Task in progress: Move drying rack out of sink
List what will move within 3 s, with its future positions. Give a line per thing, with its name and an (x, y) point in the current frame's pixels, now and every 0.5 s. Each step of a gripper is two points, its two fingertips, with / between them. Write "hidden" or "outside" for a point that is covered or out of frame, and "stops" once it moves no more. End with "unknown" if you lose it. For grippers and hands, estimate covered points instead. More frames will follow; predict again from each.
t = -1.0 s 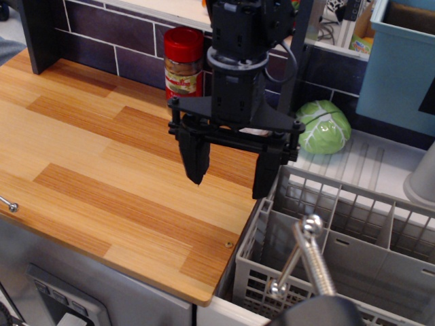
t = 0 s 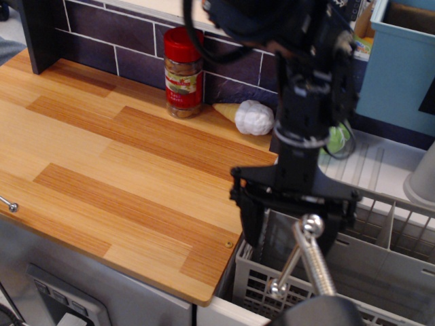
gray plastic drying rack: (364, 278) (364, 278) (364, 278) (364, 253) (364, 228) (287, 175) (198, 151)
black robot gripper: (253, 246)/(322, 257) (285, 273)/(348, 292) (315, 280)/(326, 283) (308, 232)/(323, 235) (301, 183)/(319, 188) (216, 112)/(235, 117) (126, 68)/(144, 75)

